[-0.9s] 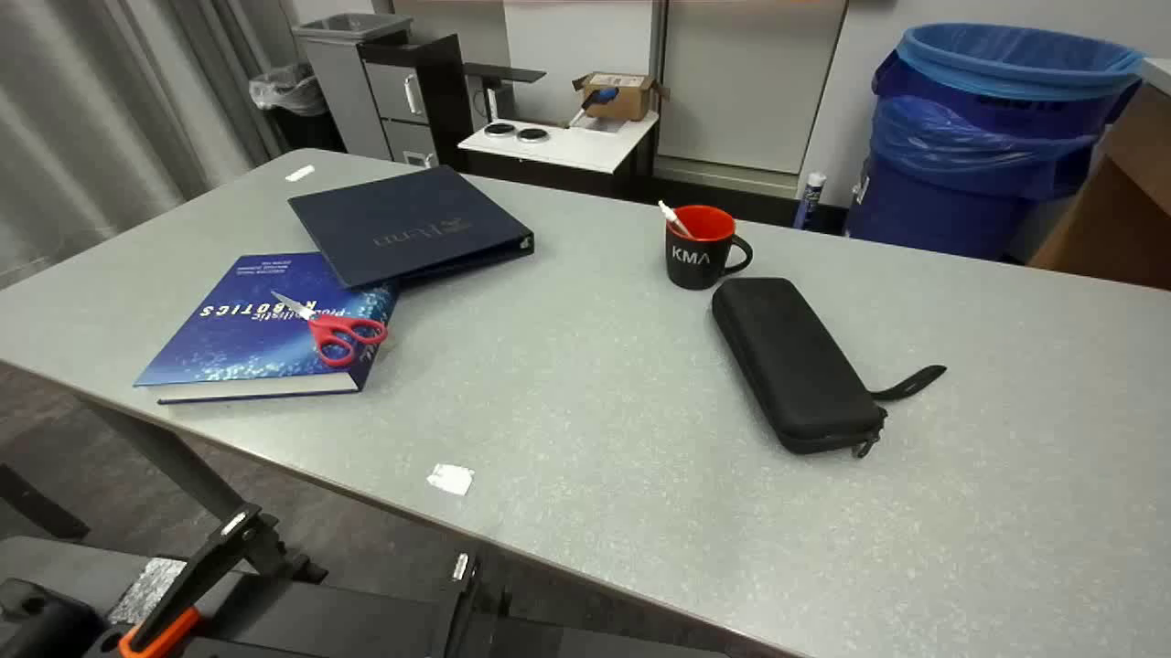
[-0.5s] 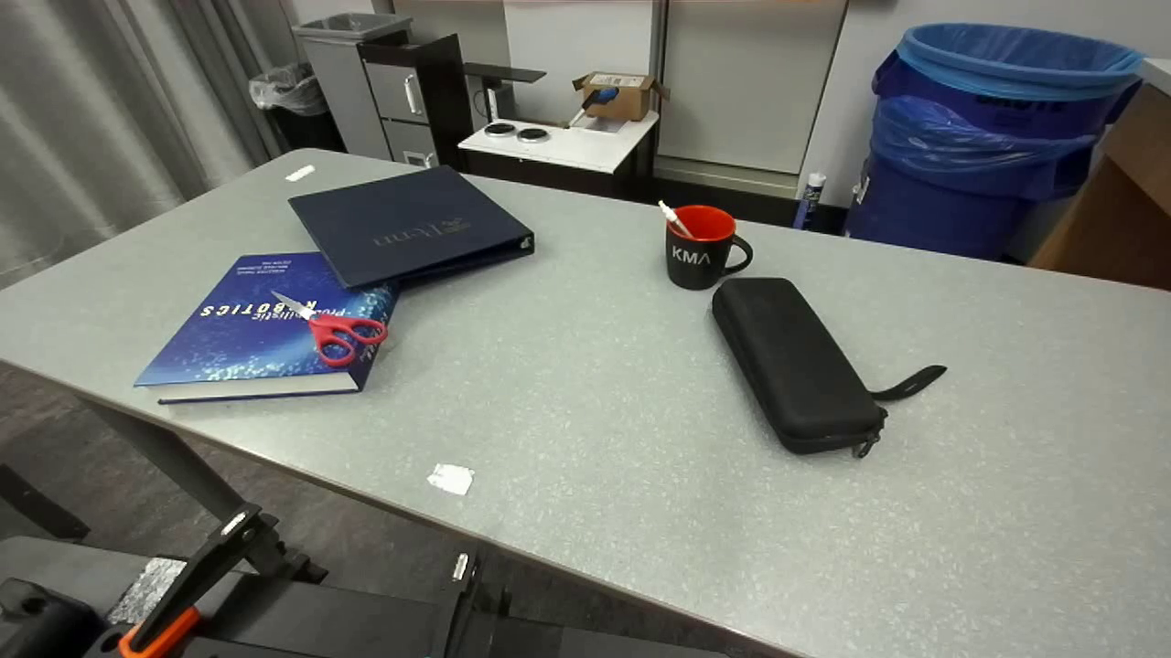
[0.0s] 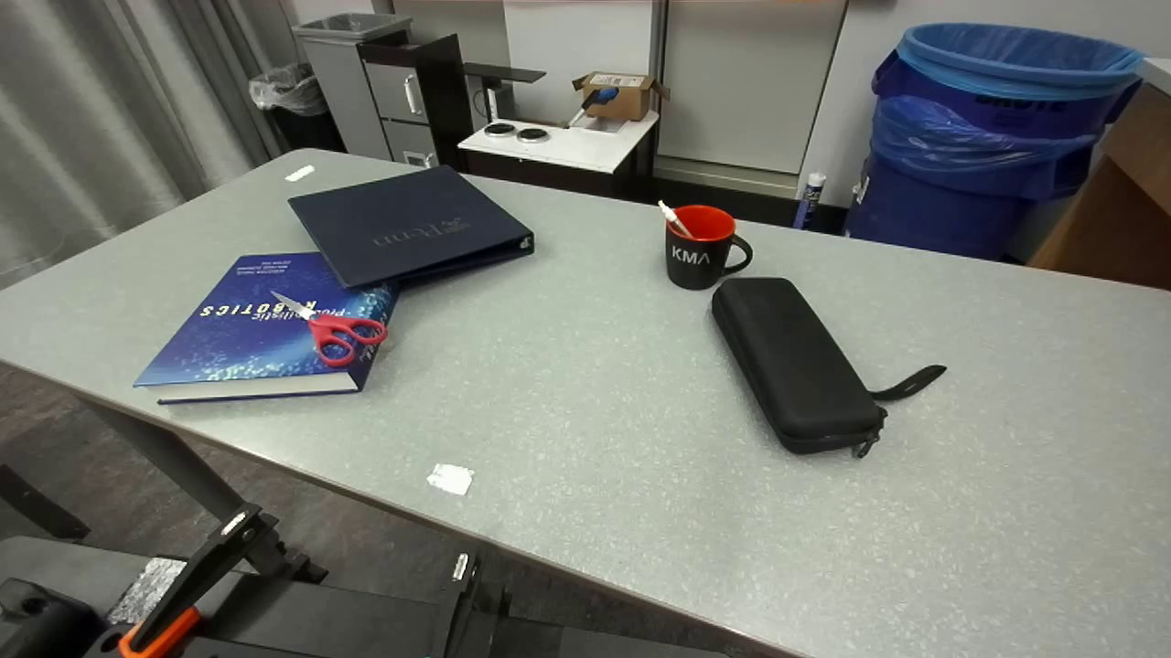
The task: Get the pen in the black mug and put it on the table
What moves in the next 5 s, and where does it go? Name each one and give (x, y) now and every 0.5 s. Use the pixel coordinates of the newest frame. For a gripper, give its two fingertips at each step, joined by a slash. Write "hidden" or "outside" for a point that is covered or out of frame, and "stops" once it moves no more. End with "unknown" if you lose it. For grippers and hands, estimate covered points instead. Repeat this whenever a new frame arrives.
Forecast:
robot gripper: outside outside (421, 45)/(484, 68) (568, 95)/(618, 122) (580, 108)/(630, 131) (616, 141)/(659, 155) (636, 160)/(673, 169) (641, 170)/(672, 179) (645, 187)/(670, 194) (650, 203)/(668, 209) (652, 188)/(666, 192)

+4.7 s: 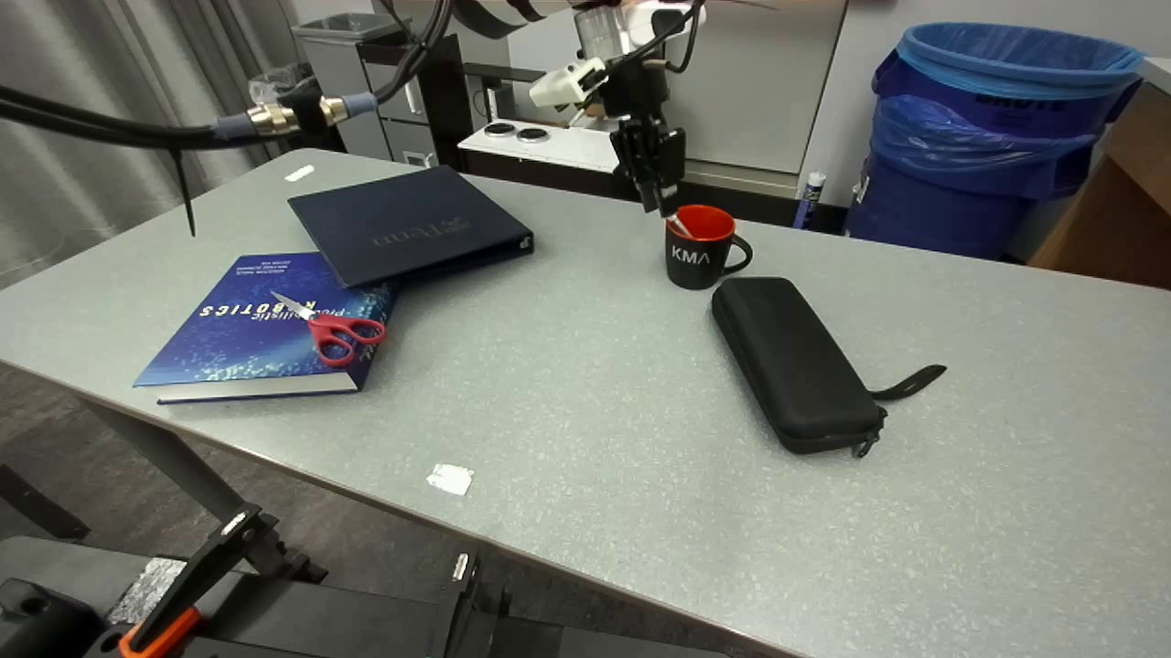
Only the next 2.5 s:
white pen: (686, 234) (684, 205) (678, 182) (645, 203) (611, 224) (589, 238)
robot gripper: (651, 208)/(668, 214) (652, 178)/(665, 181) (649, 155)/(658, 155) (614, 175)/(624, 176) (579, 196)/(590, 198) (556, 210)/(567, 212)

